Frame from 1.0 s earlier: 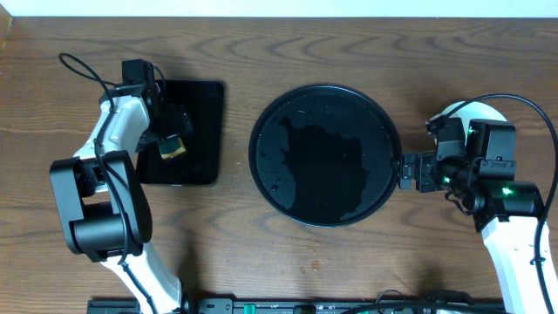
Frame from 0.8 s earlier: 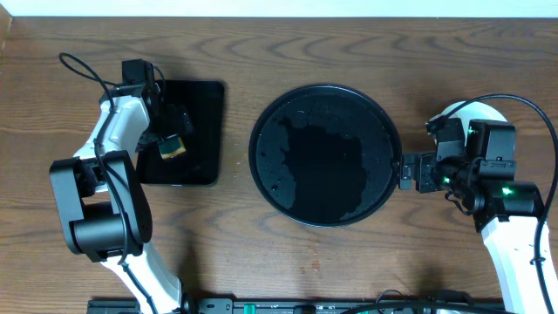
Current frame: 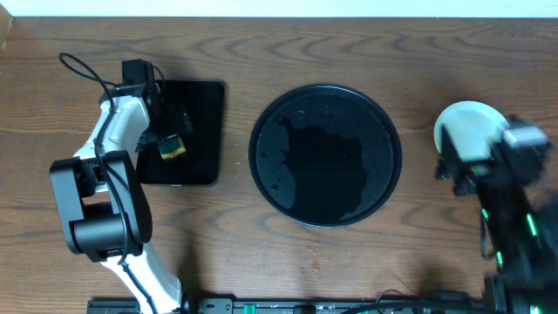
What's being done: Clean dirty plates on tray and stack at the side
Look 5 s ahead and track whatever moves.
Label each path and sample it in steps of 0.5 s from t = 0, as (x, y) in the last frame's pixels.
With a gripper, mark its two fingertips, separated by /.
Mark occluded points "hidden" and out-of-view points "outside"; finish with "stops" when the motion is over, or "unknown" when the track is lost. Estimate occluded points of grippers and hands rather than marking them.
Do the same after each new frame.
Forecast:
robot's left gripper: (150, 141)/(185, 130) (150, 141)/(185, 130) (150, 141)/(185, 130) (150, 141)/(185, 130) (150, 141)/(185, 130) (153, 112)/(193, 103) (124, 109)/(184, 109) (135, 167)/(186, 167) (148, 164)/(196, 166) (163, 179)/(205, 178) (163, 179)/(205, 178)
robot's right gripper: (445, 127)/(511, 119) (461, 175)/(541, 171) (418, 170)/(473, 164) (403, 181)/(450, 176) stops

